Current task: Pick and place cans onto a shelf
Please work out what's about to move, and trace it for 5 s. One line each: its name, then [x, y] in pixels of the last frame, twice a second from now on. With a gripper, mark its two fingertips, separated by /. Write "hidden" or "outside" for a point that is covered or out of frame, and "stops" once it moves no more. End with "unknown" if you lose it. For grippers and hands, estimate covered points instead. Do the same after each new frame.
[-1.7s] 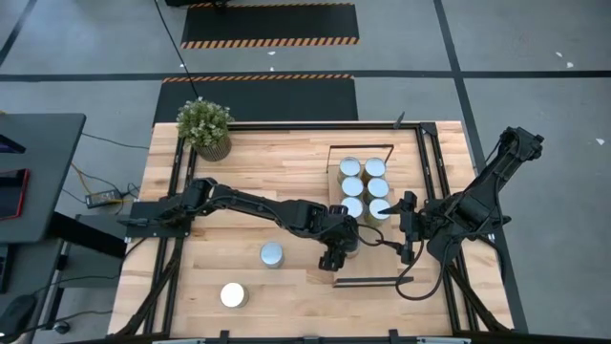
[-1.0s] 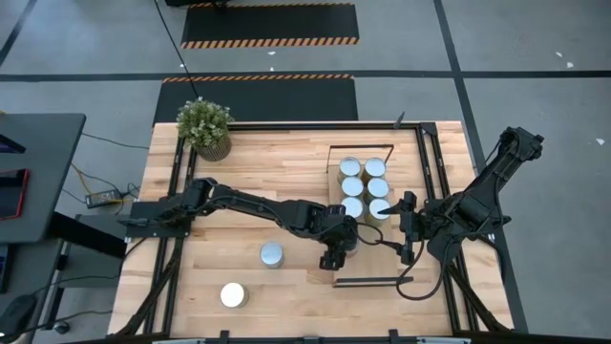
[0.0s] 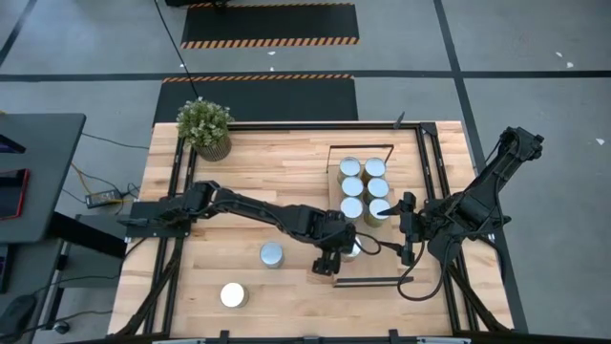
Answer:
robot's left gripper: [342, 236]/[337, 261] [346, 219]/[344, 246] [337, 224]/[333, 251] [305, 233]/[300, 261] [304, 233]/[299, 261] [303, 233]/[300, 261] [302, 234]/[298, 262] [301, 234]/[296, 262] [284, 231]/[279, 258] [271, 224]/[271, 252] [271, 224]/[272, 252]

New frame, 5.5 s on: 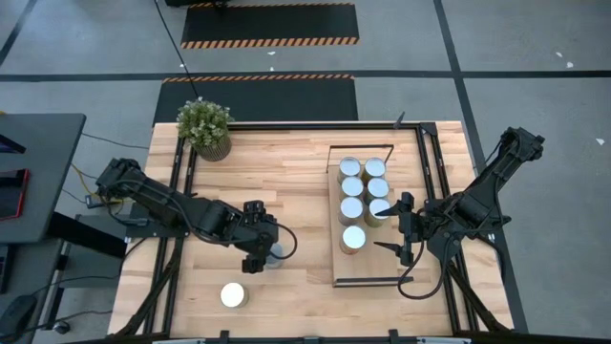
light blue can: [272, 255] [272, 255] [272, 255] [272, 255] [272, 255] [273, 255] [275, 256] [279, 256] [292, 250] [311, 239] [330, 226]
robot's left gripper: [270, 225]/[271, 253] [270, 225]/[270, 253] [269, 225]/[270, 253] [260, 223]/[261, 251] [250, 225]/[252, 251] [252, 234]/[256, 257] [273, 248]/[274, 272] [278, 251]/[279, 270] [287, 244]/[289, 264] [313, 219]/[317, 240] [342, 201]/[345, 223]
robot's right gripper: [374, 243]/[375, 215] [374, 243]/[375, 215] [374, 243]/[375, 215] [374, 245]/[375, 217] [374, 244]/[375, 216] [372, 242]/[373, 215] [372, 242]/[373, 215] [371, 242]/[372, 214] [370, 241]/[371, 214] [367, 236]/[370, 208] [354, 232]/[359, 204]

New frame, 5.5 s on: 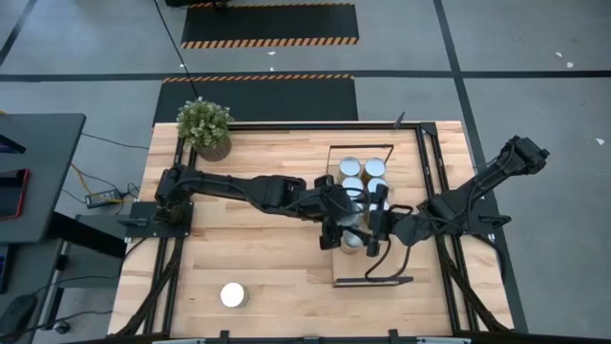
light blue can: [349, 214] [358, 211] [358, 210] [358, 211] [361, 214] [377, 226] [386, 234] [385, 237] [385, 240] stops
robot's left gripper: [347, 204]/[350, 227] [349, 204]/[350, 227] [353, 198]/[354, 221] [353, 196]/[354, 224] [349, 190]/[347, 222] [333, 204]/[331, 234] [310, 207]/[309, 237] [293, 217]/[290, 245] [271, 234]/[268, 262] [257, 235]/[259, 261] [221, 250]/[227, 273]
robot's right gripper: [344, 226]/[348, 201] [349, 222]/[354, 199] [351, 221]/[355, 198] [351, 223]/[355, 200] [357, 224]/[361, 201] [376, 241]/[377, 216] [384, 246]/[385, 224] [382, 249]/[383, 229] [379, 251]/[380, 229] [383, 253]/[385, 230] [387, 252]/[388, 227]

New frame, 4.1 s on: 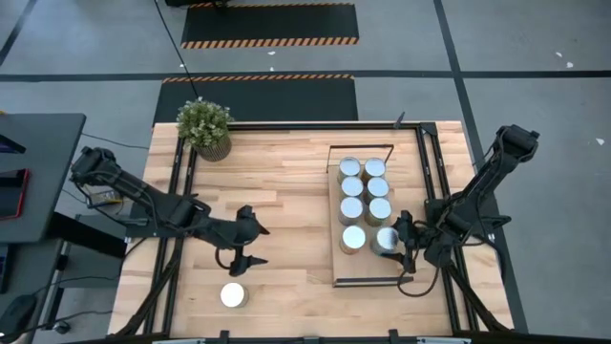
green can: [234, 295] [234, 295] [234, 295] [235, 295] [235, 295] [250, 290] [284, 278] [318, 266] [333, 263] stops
robot's left gripper: [270, 234]/[268, 262] [253, 237]/[254, 262] [210, 253]/[218, 276] [211, 283]/[216, 308] [233, 281]/[236, 308] [249, 276]/[251, 296] [296, 243]/[297, 263] [324, 246]/[321, 267] [340, 253]/[334, 275] [340, 251]/[335, 273] [347, 256]/[339, 281]
robot's right gripper: [381, 254]/[381, 231] [385, 253]/[386, 230] [387, 254]/[388, 229] [385, 249]/[385, 222] [383, 245]/[385, 218] [380, 244]/[382, 217] [380, 243]/[382, 216] [375, 241]/[377, 213] stops

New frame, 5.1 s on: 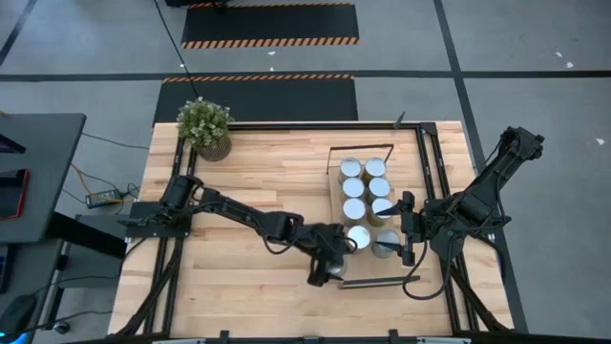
green can: [335, 266] [313, 268] [290, 270] [287, 270] [287, 270] [290, 269] [296, 272] [299, 278] [301, 285] [305, 277] [311, 248]
robot's left gripper: [350, 255]/[342, 280] [344, 252]/[336, 277] [325, 248]/[319, 273] [275, 249]/[276, 276] [273, 254]/[276, 281] [276, 254]/[278, 281] [286, 255]/[282, 280] [297, 260]/[287, 284] [300, 269]/[289, 293] [300, 268]/[293, 289] [302, 238]/[299, 261]
robot's right gripper: [375, 242]/[376, 214] [368, 245]/[368, 218] [365, 243]/[366, 216] [363, 244]/[364, 217] [361, 244]/[363, 217] [359, 246]/[360, 219] [348, 252]/[347, 225] [345, 251]/[345, 224] [345, 251]/[345, 224] [345, 251]/[345, 225] [345, 247]/[343, 219]

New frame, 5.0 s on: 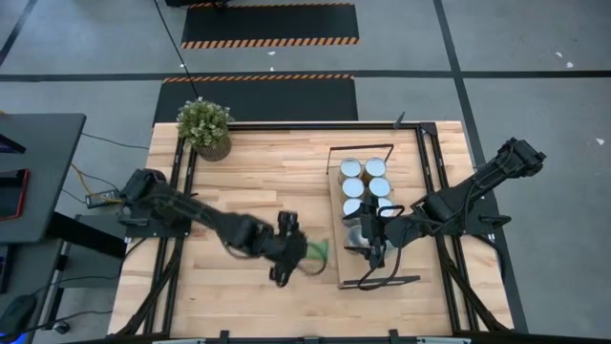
green can: [311, 248] [324, 231] [331, 224] [334, 224] [340, 230] [349, 239] [350, 243] [352, 247] [363, 249] [380, 249] [397, 249]
robot's left gripper: [302, 238]/[299, 261] [306, 211]/[306, 235] [313, 211]/[313, 235] [317, 213]/[315, 239] [304, 211]/[304, 238] [331, 217]/[331, 244] [334, 214]/[334, 242] [332, 212]/[334, 241] [340, 213]/[341, 243] [330, 218]/[329, 247] [326, 217]/[325, 245]
robot's right gripper: [345, 247]/[343, 219] [329, 234]/[330, 206] [318, 235]/[319, 209] [320, 233]/[320, 211] [337, 237]/[337, 213] [343, 250]/[342, 224] [343, 252]/[342, 226] [359, 260]/[358, 233] [347, 259]/[348, 233] [386, 258]/[385, 232] [401, 263]/[396, 239]

